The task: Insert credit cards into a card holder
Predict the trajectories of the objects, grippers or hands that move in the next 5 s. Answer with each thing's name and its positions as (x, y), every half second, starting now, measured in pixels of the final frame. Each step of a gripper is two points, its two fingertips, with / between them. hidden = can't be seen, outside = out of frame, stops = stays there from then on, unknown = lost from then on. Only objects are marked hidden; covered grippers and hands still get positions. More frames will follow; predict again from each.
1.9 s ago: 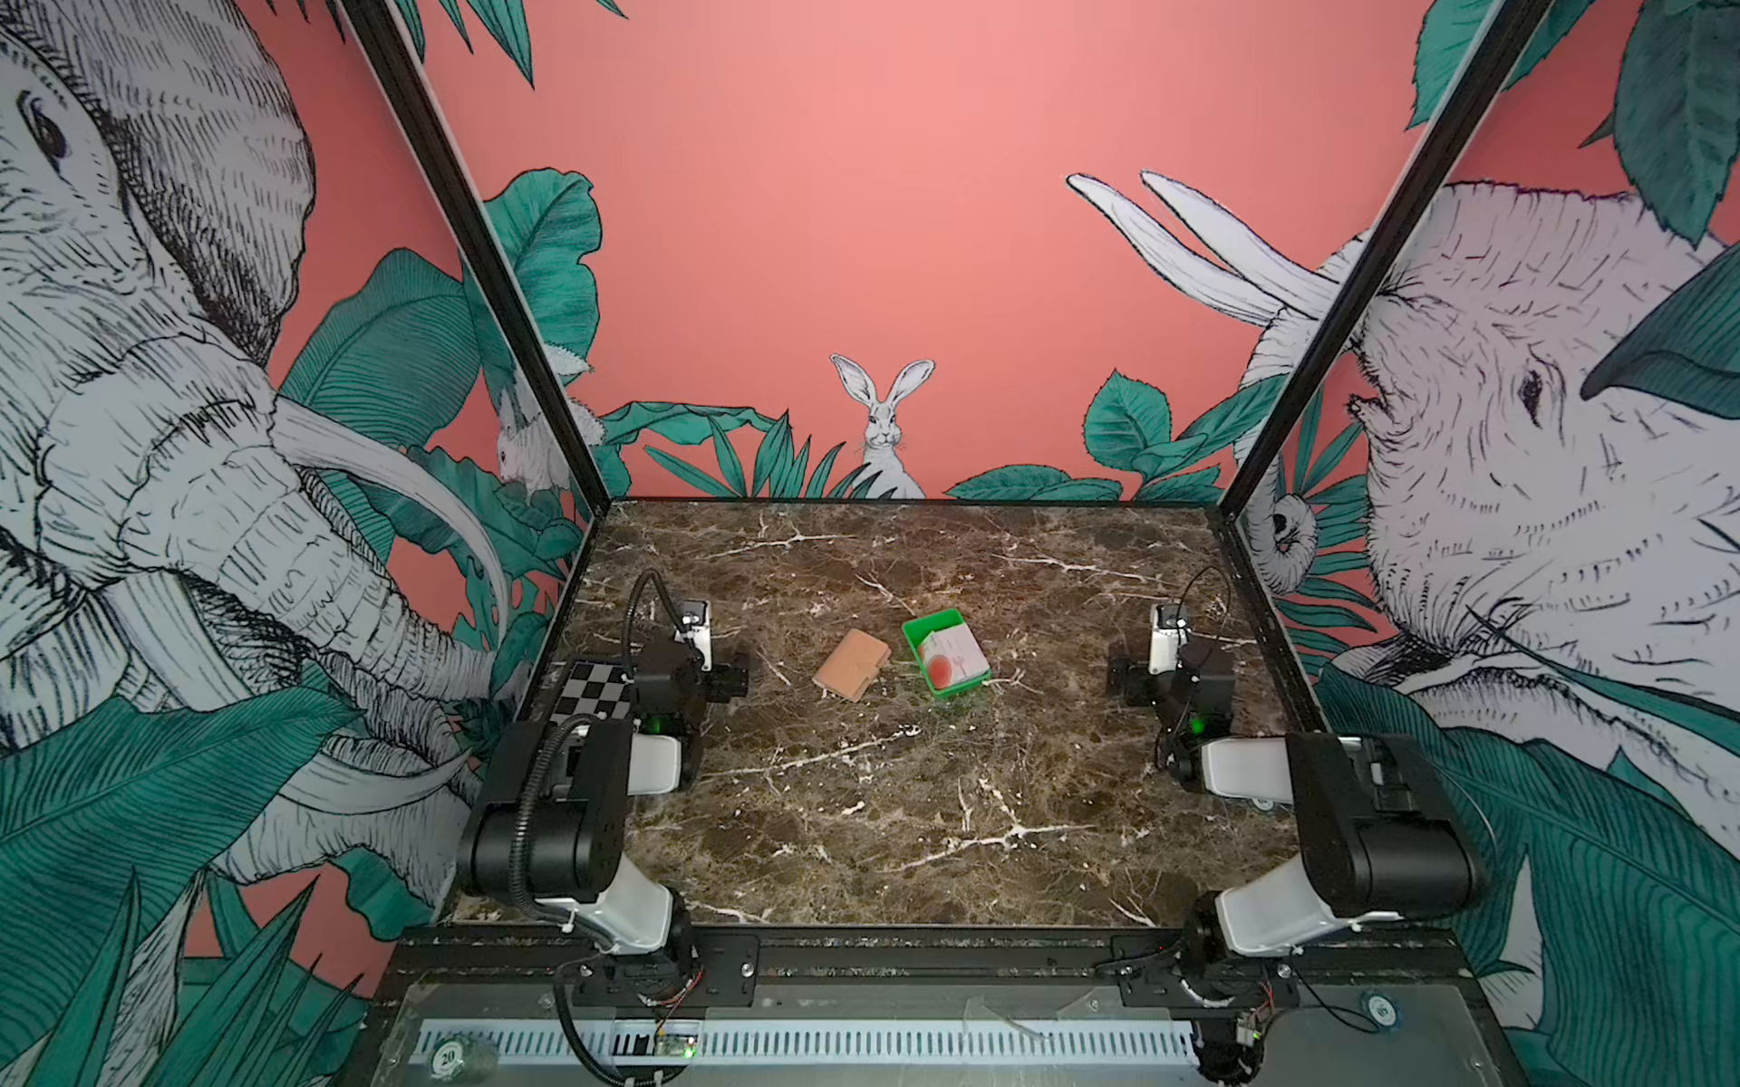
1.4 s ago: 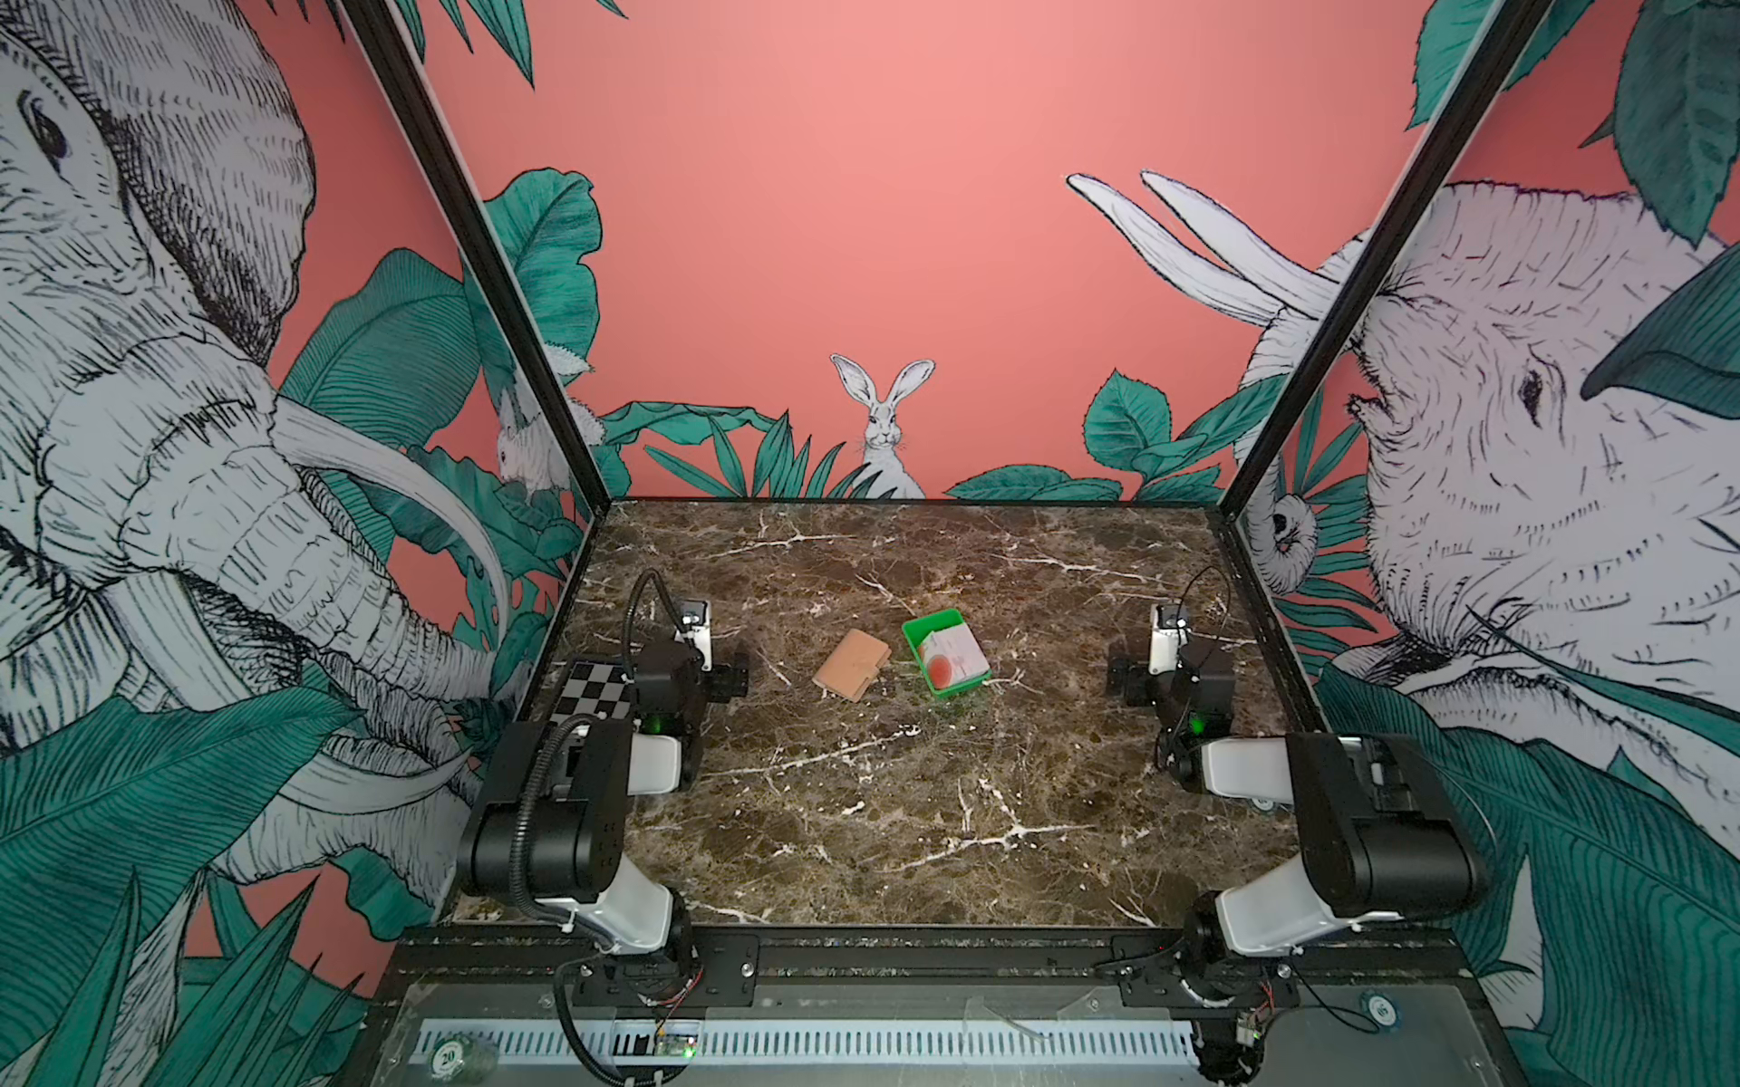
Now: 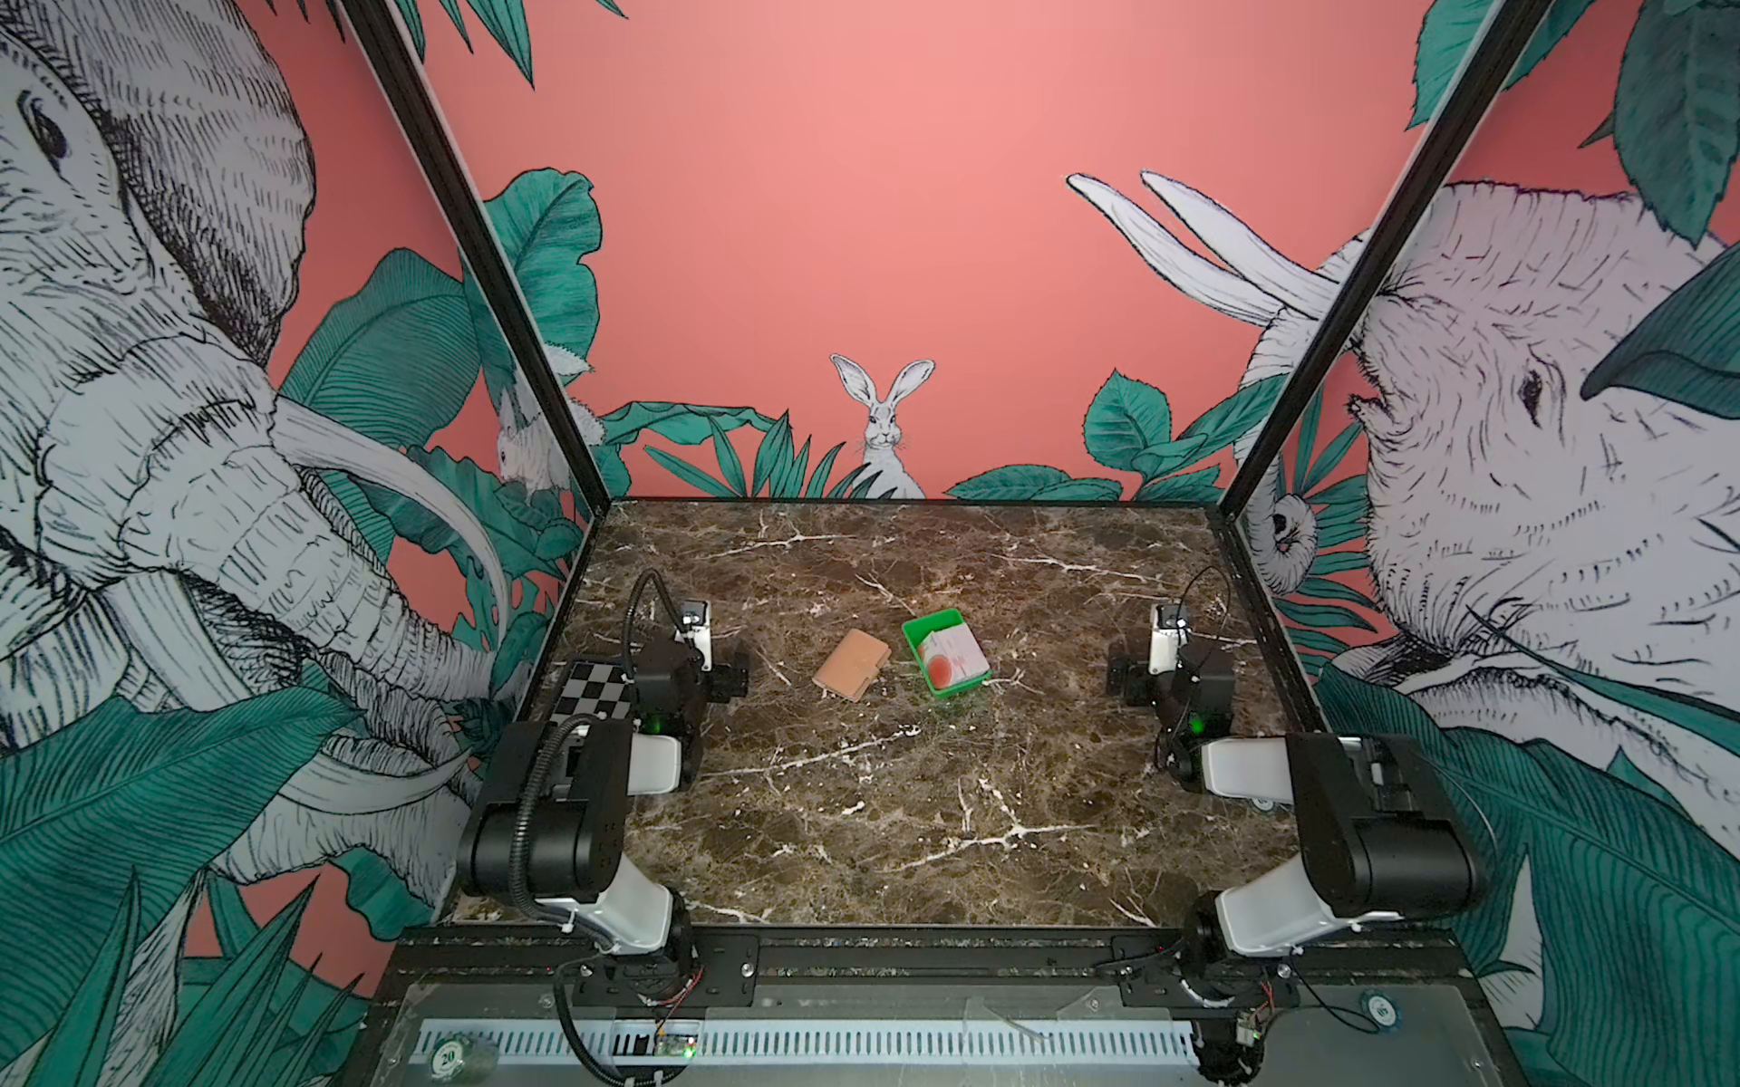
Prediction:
left gripper: (748, 652)/(745, 690) (745, 652)/(742, 693) (775, 630)/(772, 682) (856, 690)/(843, 742) (895, 677)/(881, 720) (889, 647)/(886, 690) (887, 649)/(875, 693) (893, 658)/(873, 697) stops
right gripper: (1106, 652)/(1106, 693) (1115, 652)/(1115, 693) (1147, 620)/(1147, 666) (1079, 644)/(1085, 690) (1025, 644)/(1041, 688) (971, 677)/(987, 720) (982, 693)/(996, 736) (999, 694)/(1015, 741) stops

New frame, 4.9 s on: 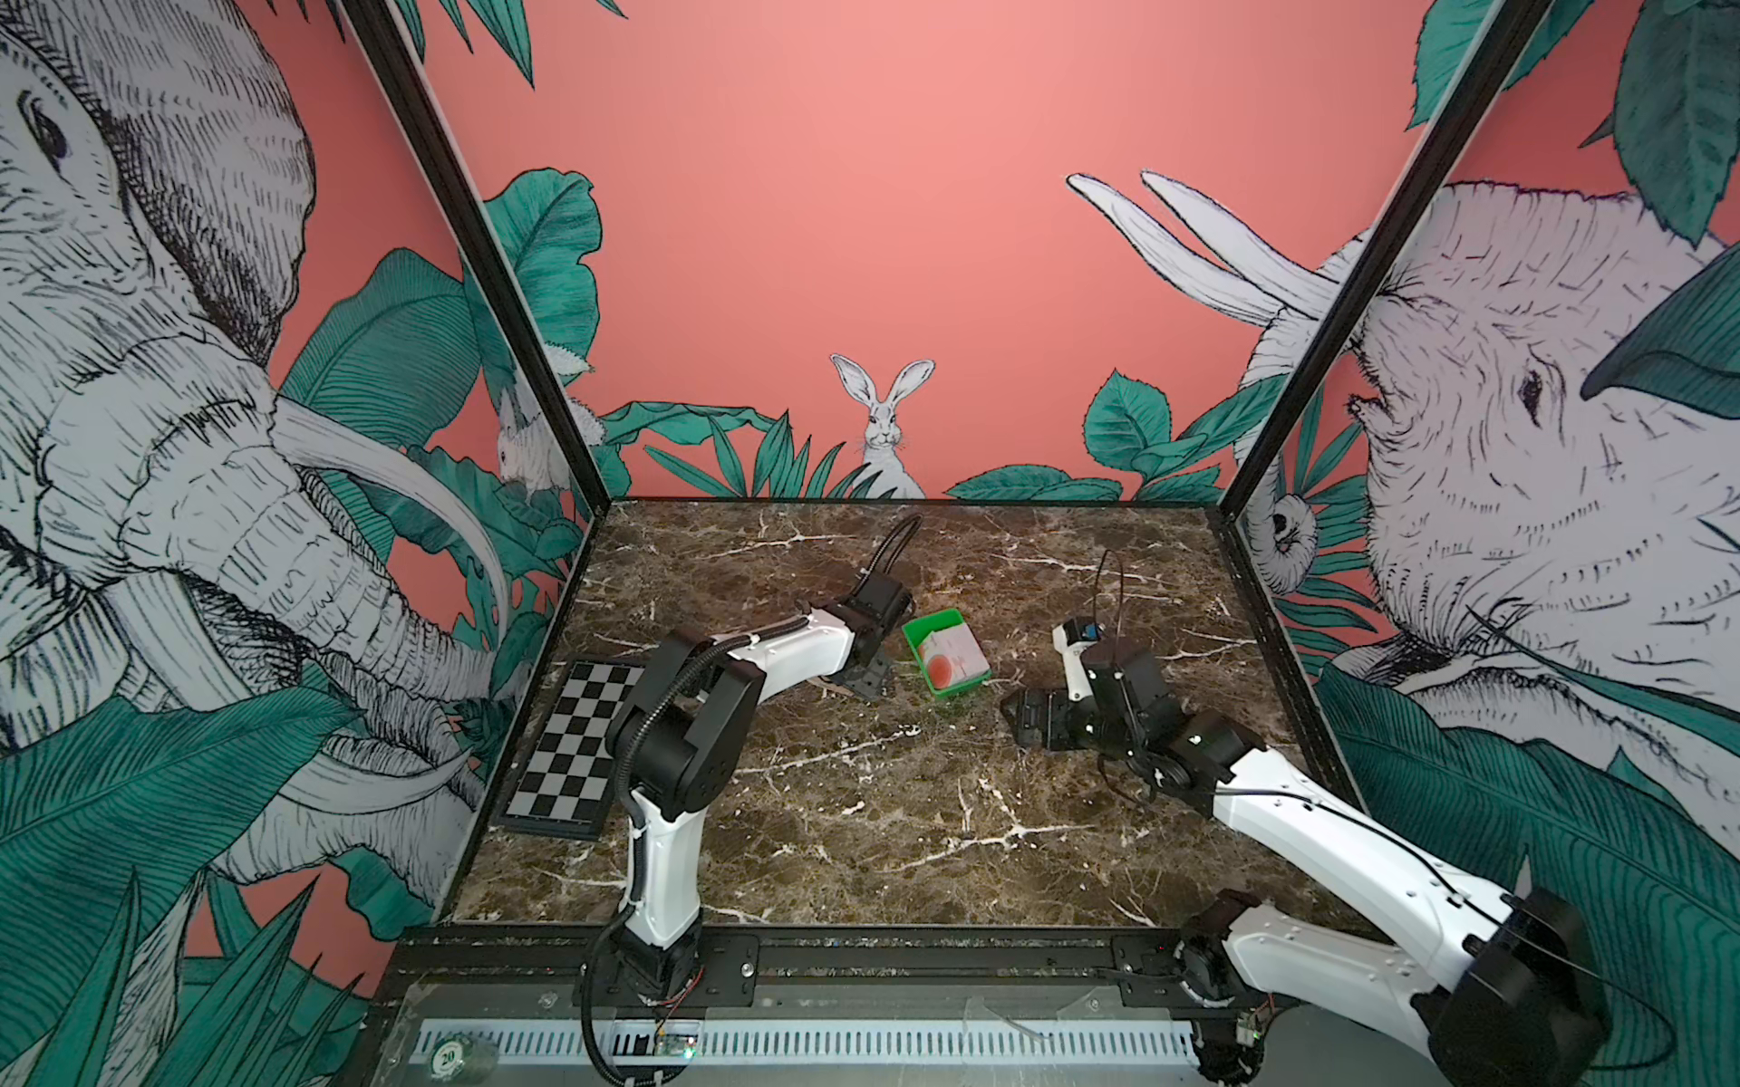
tan leather card holder: hidden hidden hidden (905, 736) (929, 773) (934, 785) stops
left gripper: (892, 671)/(873, 701) (884, 671)/(870, 690) (893, 700)/(884, 716) (904, 732)/(899, 744) (922, 769)/(917, 778) (918, 766)/(913, 781) (909, 765)/(902, 789) (919, 807)/(908, 834) (931, 808)/(922, 832) (941, 808)/(935, 826) (939, 789)/(933, 807)
right gripper: (1000, 701)/(1017, 747) (1000, 701)/(1017, 747) (1007, 725)/(1026, 770) (1010, 747)/(1032, 790) (1006, 763)/(1030, 801) (1014, 780)/(1039, 818) (1005, 780)/(1028, 815) (979, 765)/(998, 796) (956, 753)/(975, 783) (948, 751)/(967, 778) (957, 763)/(974, 790)

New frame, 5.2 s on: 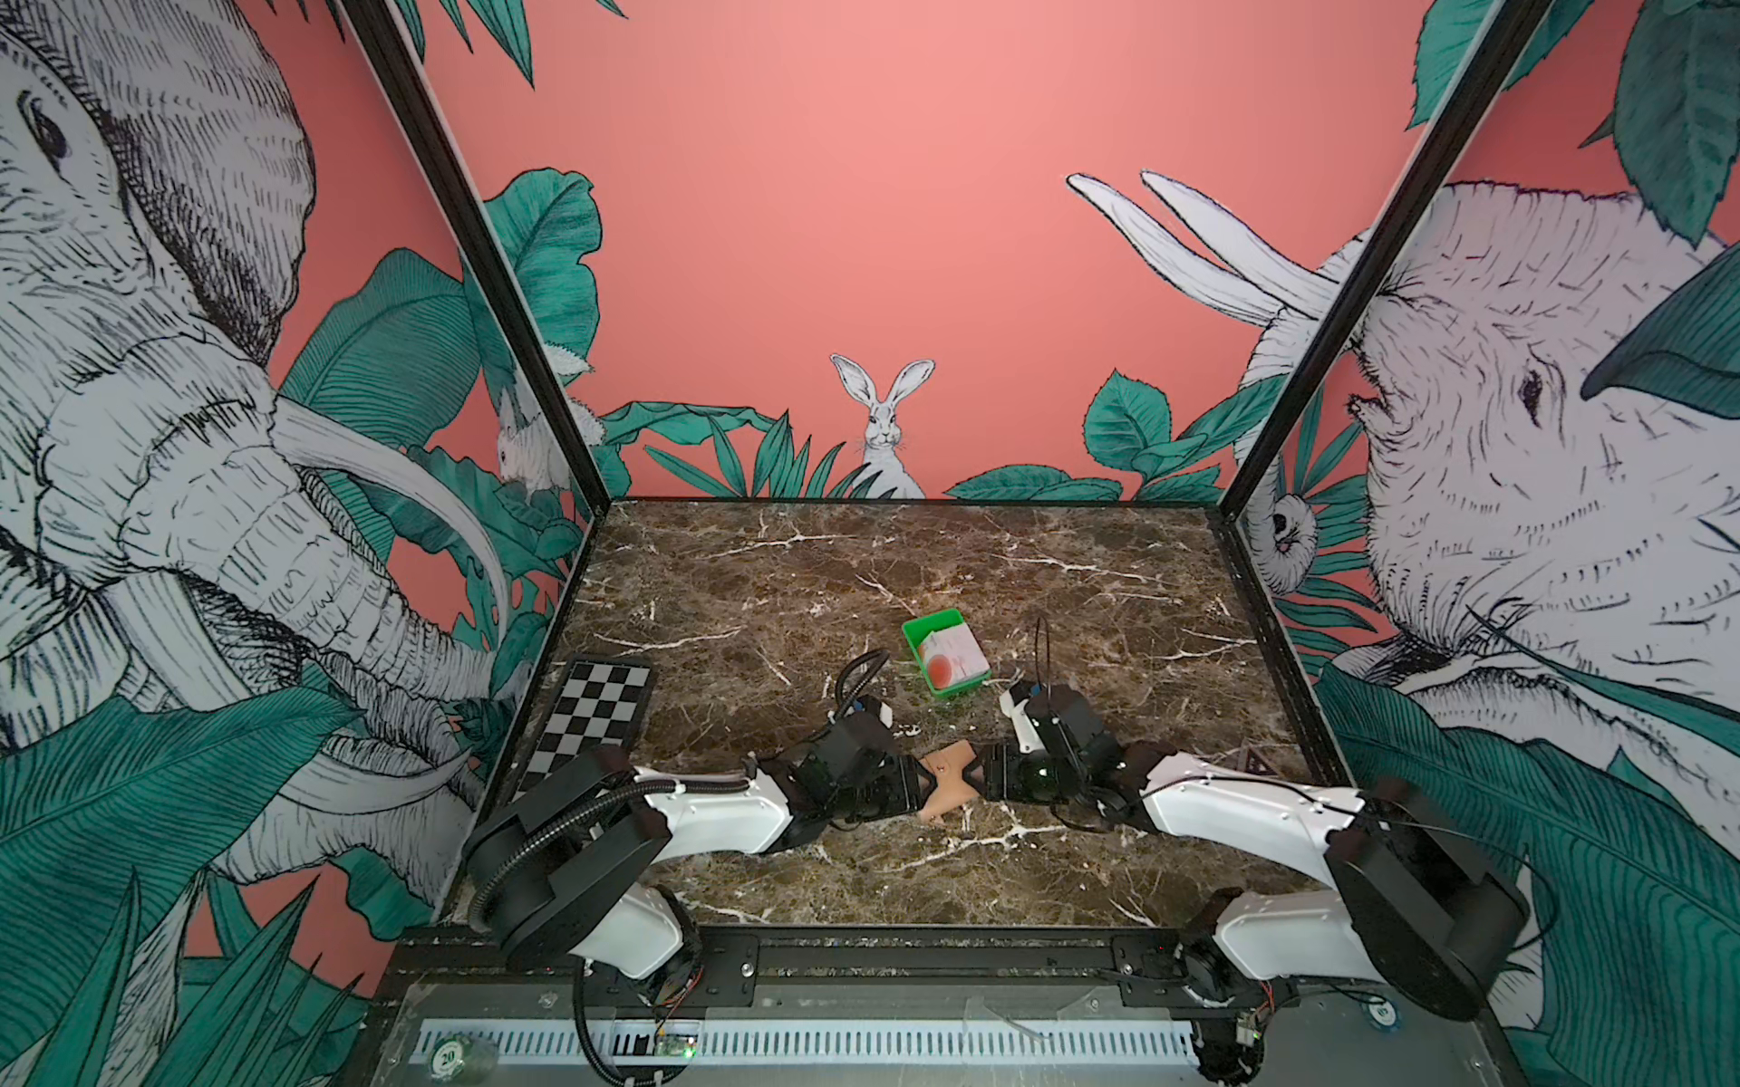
left gripper: (935, 777)/(930, 796) (935, 774)/(927, 794) (932, 802)/(924, 821) (935, 804)/(927, 821) (944, 786)/(938, 805) (942, 784)/(937, 803) (944, 775)/(938, 793) (949, 758)/(943, 774) (938, 745)/(932, 764) (897, 774)/(892, 796) (922, 796)/(916, 815)
right gripper: (962, 769)/(979, 796) (973, 758)/(990, 788) (982, 753)/(998, 785) (960, 736)/(979, 761) (973, 764)/(988, 788) (978, 773)/(991, 795) (971, 782)/(985, 804) (957, 794)/(973, 818) (930, 826)/(949, 853) (949, 777)/(965, 804) (938, 777)/(954, 799)

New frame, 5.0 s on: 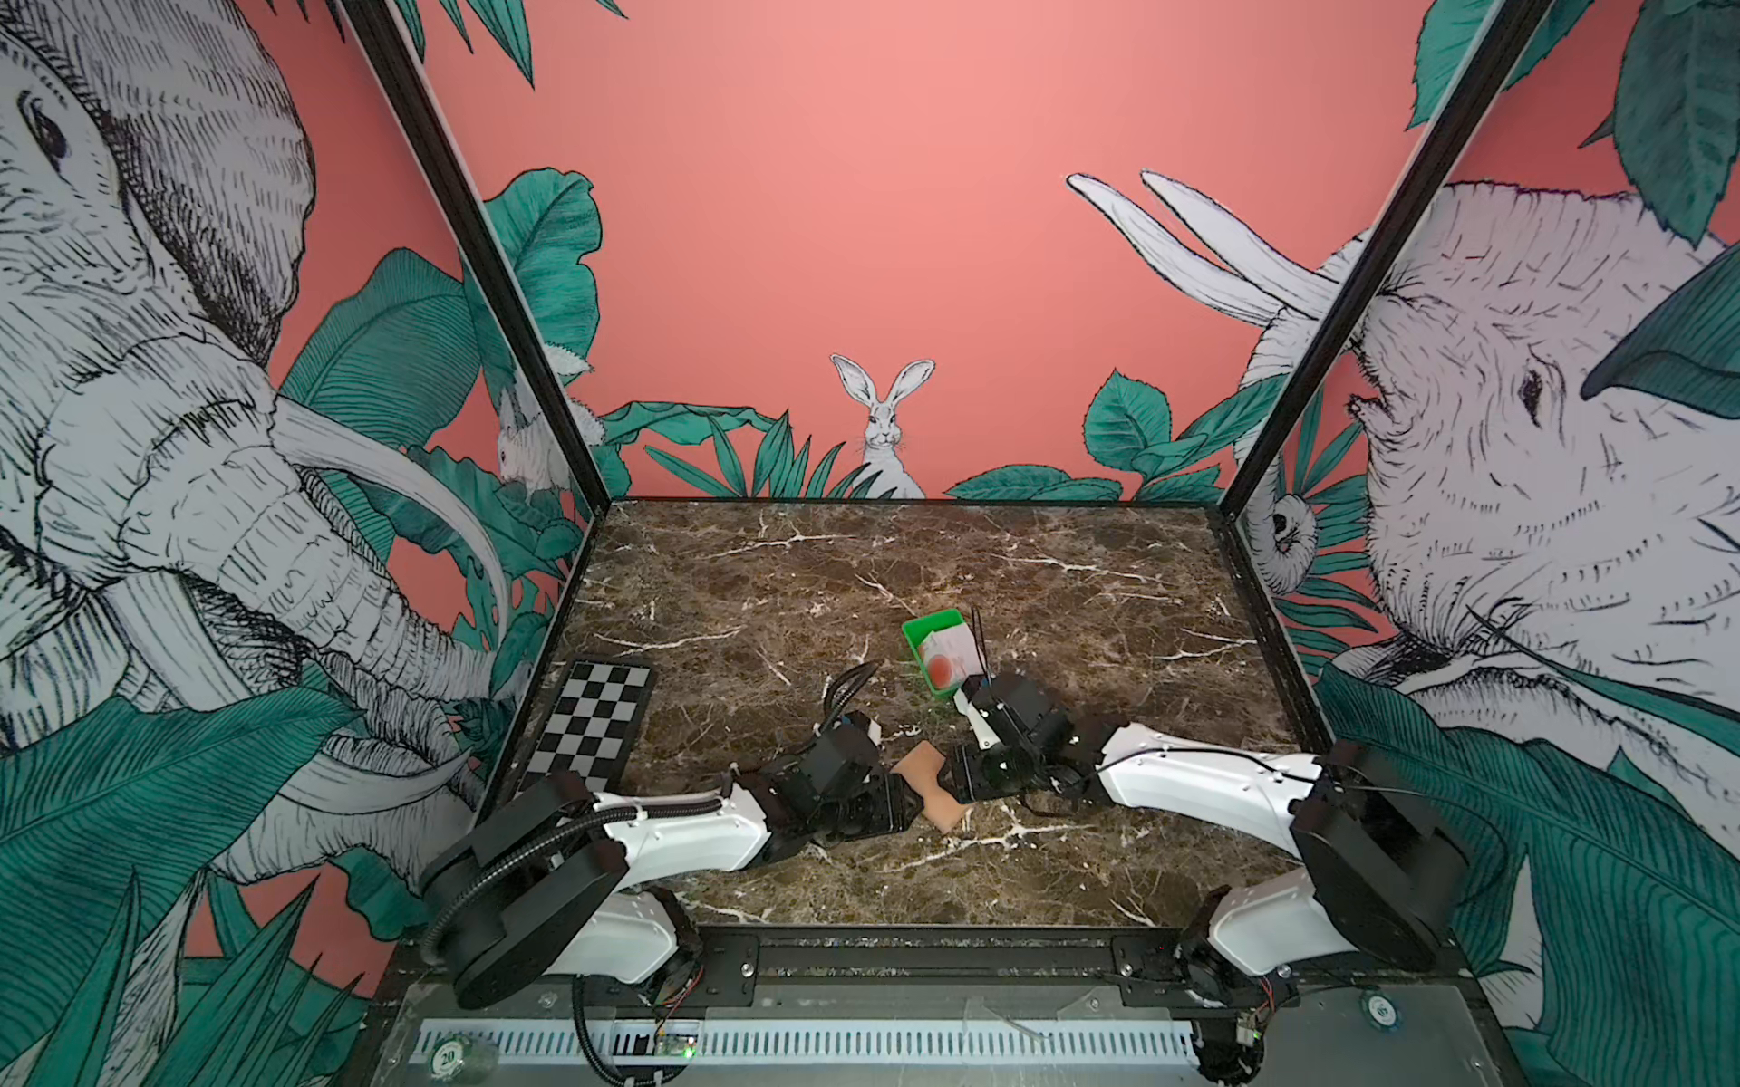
left gripper: (922, 796)/(916, 815) (952, 774)/(946, 791) stops
right gripper: (938, 777)/(954, 799) (941, 799)/(957, 823) (950, 790)/(965, 814) (954, 782)/(965, 807) (959, 785)/(967, 810) (964, 785)/(972, 810) (963, 774)/(973, 801) (956, 776)/(969, 801) (956, 777)/(967, 802) (960, 777)/(968, 802) (974, 775)/(979, 802)

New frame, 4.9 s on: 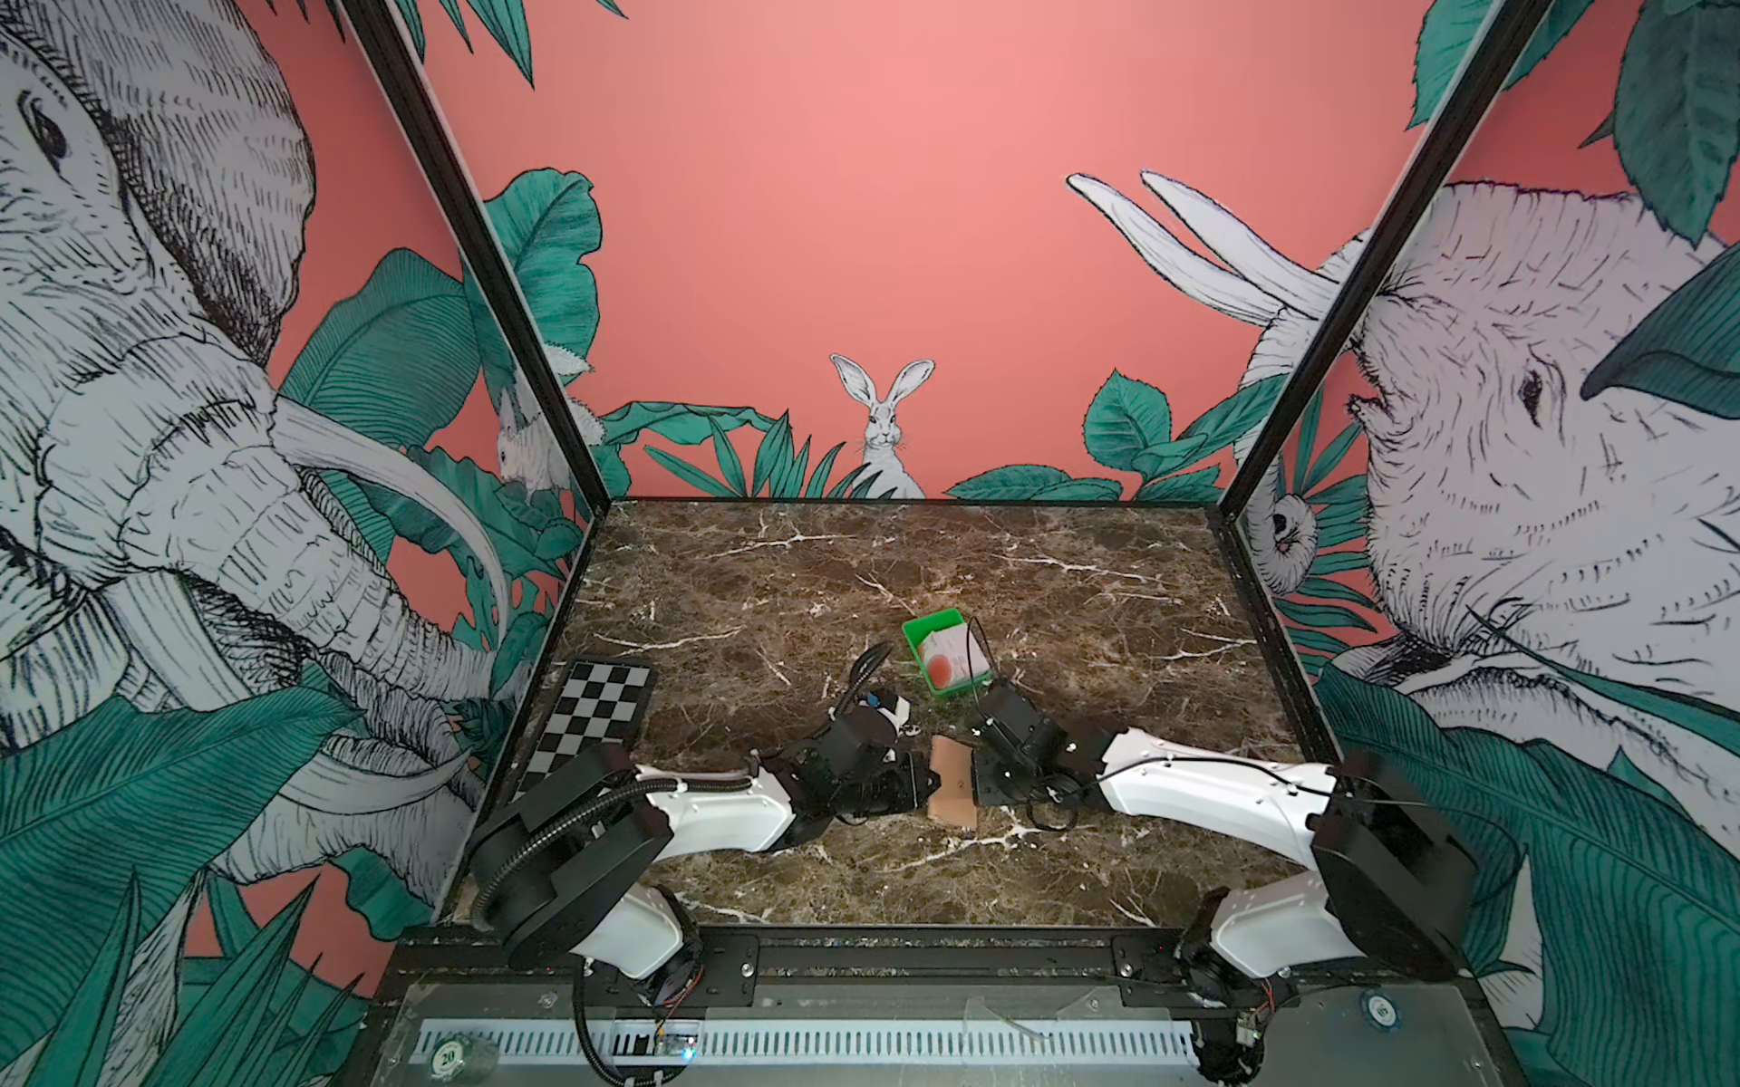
right gripper: (973, 774)/(979, 802) (979, 777)/(984, 804) (982, 766)/(990, 796) (974, 753)/(982, 783) (979, 758)/(987, 788) (980, 757)/(991, 787) (981, 756)/(995, 786) (960, 770)/(972, 792) (962, 776)/(970, 798) (955, 765)/(963, 787) (937, 764)/(947, 785)

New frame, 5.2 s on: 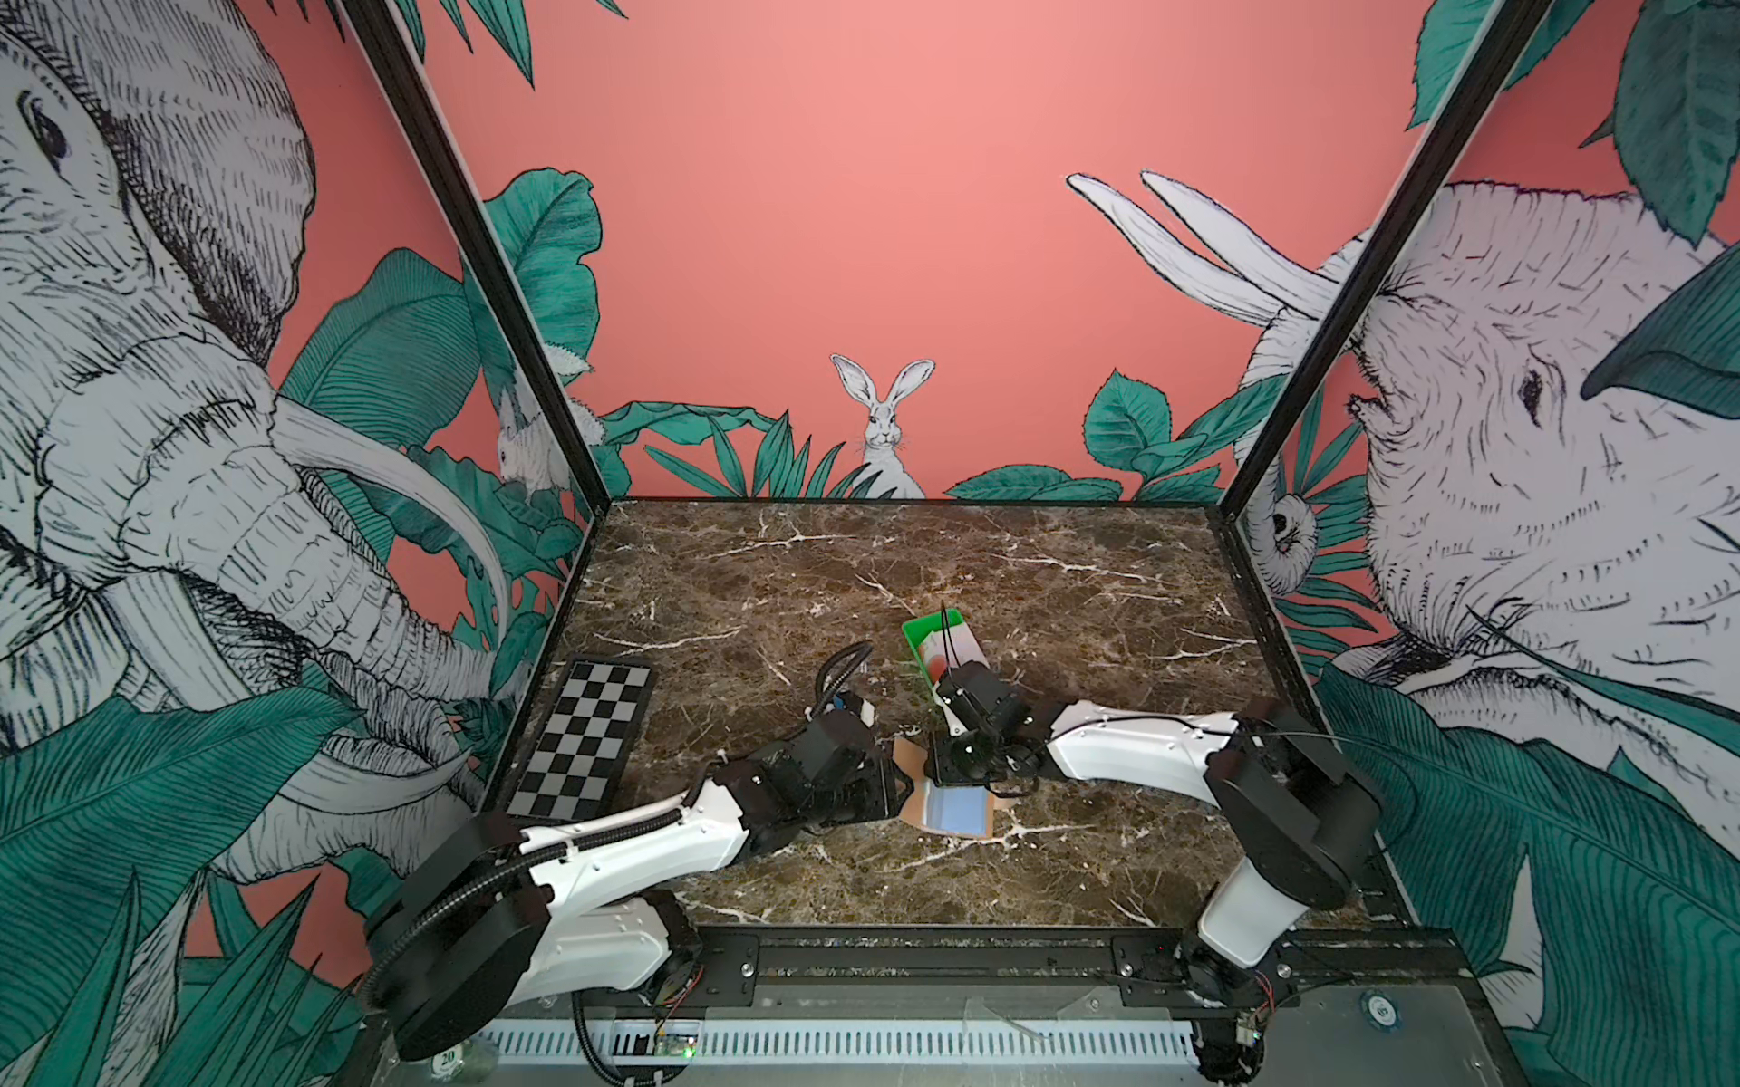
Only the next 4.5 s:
left gripper: (913, 783)/(908, 796) (900, 772)/(895, 790) (905, 763)/(899, 781) (911, 759)/(907, 776) (903, 767)/(899, 783) (896, 774)/(890, 791) (893, 785)/(888, 799) (889, 798)/(883, 811) stops
right gripper: (927, 764)/(938, 785) (911, 767)/(923, 787) (914, 772)/(924, 794) (916, 773)/(924, 795) (911, 772)/(920, 794) (901, 779)/(913, 801) (900, 791)/(913, 813) (914, 783)/(923, 805) (910, 780)/(921, 803) (894, 789)/(908, 817)

